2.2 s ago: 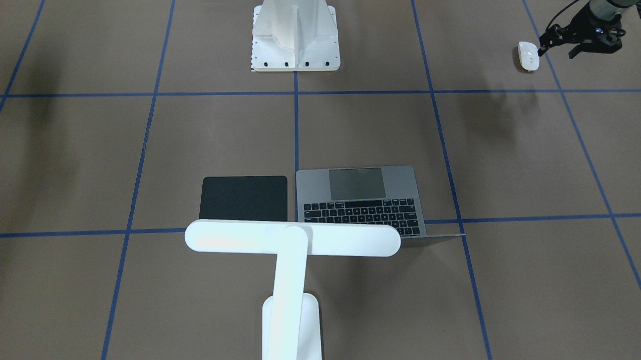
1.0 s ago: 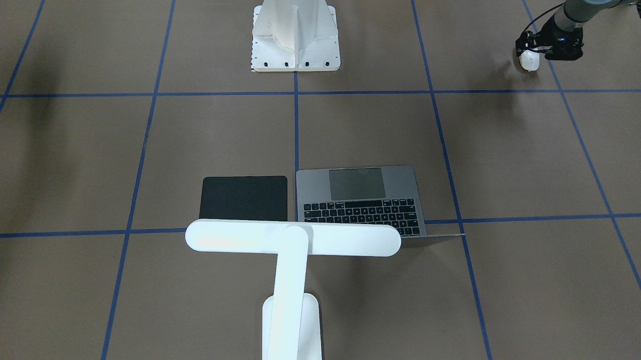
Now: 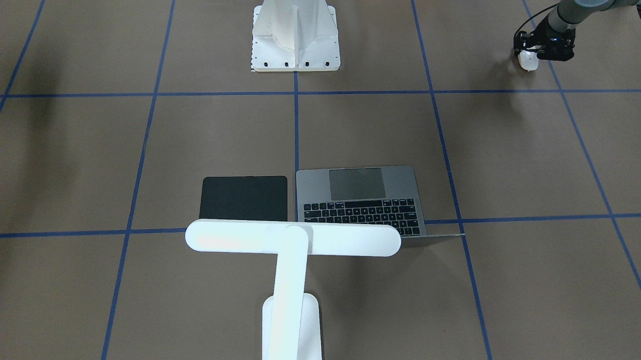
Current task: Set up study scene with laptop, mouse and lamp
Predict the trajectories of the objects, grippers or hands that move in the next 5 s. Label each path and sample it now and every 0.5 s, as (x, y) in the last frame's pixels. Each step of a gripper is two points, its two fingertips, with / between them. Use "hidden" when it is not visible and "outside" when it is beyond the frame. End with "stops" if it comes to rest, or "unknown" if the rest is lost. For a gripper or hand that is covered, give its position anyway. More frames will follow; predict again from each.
white computer mouse: (527, 56) (527, 47) (525, 38) (509, 40) (482, 55) (436, 75) (381, 95) (329, 119) (282, 151) (260, 176) (260, 195)
robot's left gripper: (535, 55)/(515, 53) (534, 54)/(516, 52) (531, 36)/(514, 33) (517, 35)/(500, 31) (487, 55)/(470, 53) (450, 74)/(431, 72) (392, 89)/(371, 89) (330, 118)/(307, 119) (275, 157)/(250, 160) (268, 185)/(244, 188) (272, 201)/(249, 203)

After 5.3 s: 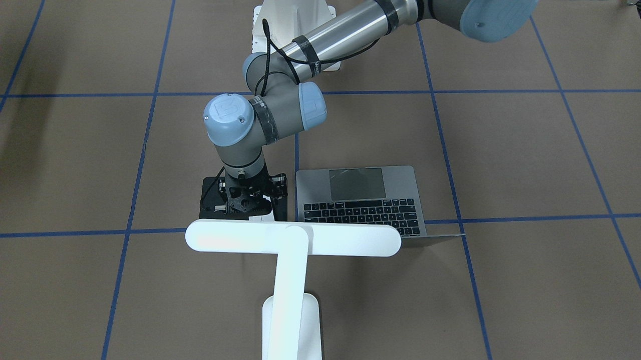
robot's left gripper: (273, 203)/(246, 205) (279, 198)/(242, 200) (334, 174)/(296, 171) (480, 160)/(439, 150) outside/(603, 121) outside outside outside stops

